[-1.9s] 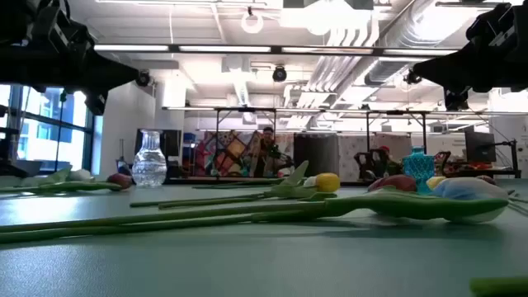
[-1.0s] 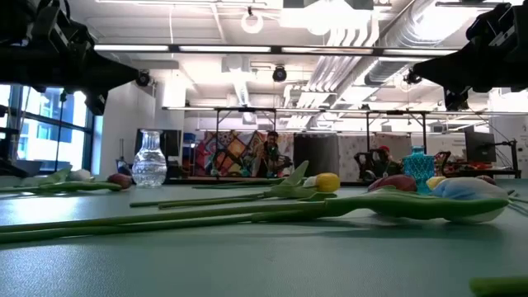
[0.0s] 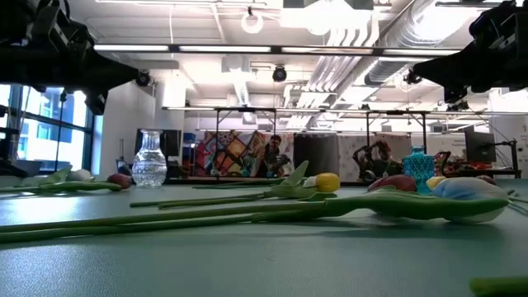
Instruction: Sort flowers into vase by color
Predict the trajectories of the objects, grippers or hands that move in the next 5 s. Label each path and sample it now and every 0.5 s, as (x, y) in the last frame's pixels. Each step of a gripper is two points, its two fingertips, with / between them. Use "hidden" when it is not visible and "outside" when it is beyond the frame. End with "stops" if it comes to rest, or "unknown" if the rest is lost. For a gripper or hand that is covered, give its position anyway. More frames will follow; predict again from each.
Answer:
robot's left gripper: (140, 75)/(140, 75) (142, 77)/(142, 77) (151, 105)/(151, 101) (171, 109)/(173, 105) (205, 131)/(212, 125) (232, 146)/(241, 144) (254, 163)/(261, 163) (255, 170)/(260, 172) (258, 174)/(262, 175) (260, 177)/(264, 178) (255, 182)/(258, 183)
robot's right gripper: (413, 73)/(413, 73) (407, 77)/(407, 77) (401, 87)/(403, 94) (393, 110)/(398, 117) (387, 115)/(391, 121) (385, 120)/(388, 126) (382, 143)/(386, 149) (377, 138)/(381, 145) (374, 129)/(378, 136) stops

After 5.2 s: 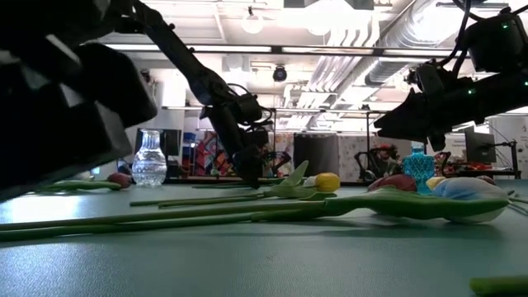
yellow tulip: (269, 183) (269, 183) (269, 183) (269, 183) (269, 183) (269, 183) (269, 183) (269, 183) (269, 183) (269, 183) (273, 173)
robot's left gripper: (253, 188)/(256, 189) (252, 185)/(255, 186) (257, 181)/(260, 182) (258, 186)/(260, 187) (258, 186)/(260, 187) (260, 186)/(261, 187) (261, 179)/(262, 179) (261, 178)/(262, 178) (261, 181)/(262, 182) stops

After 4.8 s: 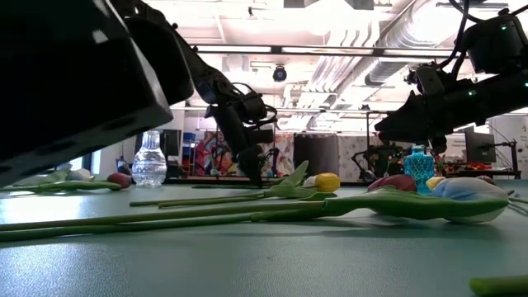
yellow tulip: (269, 183) (279, 158) (285, 110) (267, 73) (236, 45) (191, 44) (163, 47) (160, 59) (163, 78) (162, 99) (160, 115)
robot's left gripper: (260, 187)/(260, 187) (265, 160)/(265, 160) (277, 116)/(277, 116) (259, 83)/(259, 83) (230, 59)/(230, 59) (186, 61)/(186, 61) (158, 62)/(158, 62) (154, 71)/(154, 71) (161, 87)/(162, 87) (158, 100)/(167, 97) (158, 78)/(168, 76)
robot's right gripper: (374, 130)/(378, 137) (375, 130)/(378, 138) (375, 133)/(379, 140) (375, 132)/(379, 140) (376, 135)/(380, 142) (377, 137)/(381, 144) (376, 135)/(380, 143) (375, 132)/(379, 139) (375, 131)/(379, 138) (375, 131)/(379, 138) (389, 157)/(394, 160)

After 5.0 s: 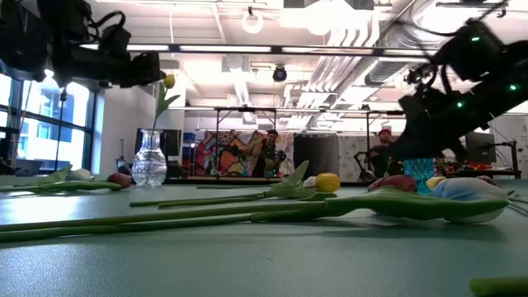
yellow tulip: (477, 193) (477, 193) (474, 192) (459, 188) (443, 183) (360, 136) (329, 92) (322, 70) (320, 61) (321, 50) (321, 53)
robot's left gripper: (158, 78)/(168, 76) (163, 79)/(171, 77) (175, 86)/(177, 82) (176, 96)/(178, 93) (177, 100)/(179, 97) (185, 106)/(187, 102) (218, 95)/(220, 87) (272, 84)/(276, 74) (312, 72)/(319, 57) (324, 59)/(328, 47) (327, 56)/(328, 52)
robot's right gripper: (389, 157)/(394, 160) (428, 157)/(436, 158) (442, 176)/(461, 175) (449, 196)/(462, 194) (427, 192)/(428, 192) (323, 114)/(324, 115) (306, 54)/(306, 54) (305, 19)/(305, 19) (307, 6)/(307, 6) outside outside

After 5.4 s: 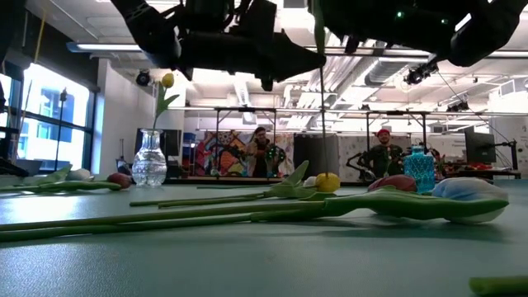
yellow tulip: (321, 58) (291, 40) (229, 37) (180, 38) (158, 49) (154, 67) (159, 89) (162, 102) stops
robot's left gripper: (325, 60)/(325, 60) (292, 50)/(292, 50) (221, 41)/(221, 41) (182, 49)/(182, 49) (159, 53)/(159, 53) (149, 74)/(151, 74) (149, 92)/(160, 90) (147, 72)/(158, 70) (166, 62)/(169, 57) (176, 97)/(176, 91) (204, 129)/(205, 125)
robot's right gripper: (306, 6)/(306, 14) (317, 26)/(322, 36) (336, 81)/(344, 87) (335, 101)/(344, 104) (338, 108)/(348, 110) (338, 107)/(348, 111) (339, 108)/(349, 112) (332, 152)/(343, 155) (329, 163)/(331, 170) (318, 187)/(325, 197) (301, 182)/(313, 191)

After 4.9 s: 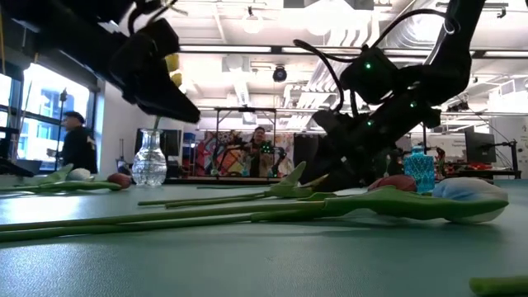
yellow tulip: (266, 192) (269, 193) (271, 193) (273, 193) (278, 192) (283, 174) (265, 129) (237, 83) (249, 50) (256, 43) (259, 45)
white tulip: (259, 195) (264, 194) (267, 194) (270, 194) (274, 193) stops
robot's left gripper: (200, 121)/(200, 116) (227, 153)/(230, 148) (254, 183)/(264, 182) (265, 189)/(273, 190) (269, 197)/(271, 198) (273, 182)/(273, 182) (249, 131)/(249, 131) (220, 88)/(220, 88) (242, 52)/(242, 52) (250, 55)/(250, 55) (258, 57)/(258, 57)
robot's right gripper: (301, 184)/(313, 194) (293, 168)/(303, 177) (299, 179)/(308, 185) (297, 175)/(306, 182) (296, 174)/(305, 181) (296, 174)/(304, 181) (300, 86)/(301, 101) (314, 96)/(320, 104) (301, 57)/(303, 71) (284, 30)/(285, 45) (270, 32)/(270, 45)

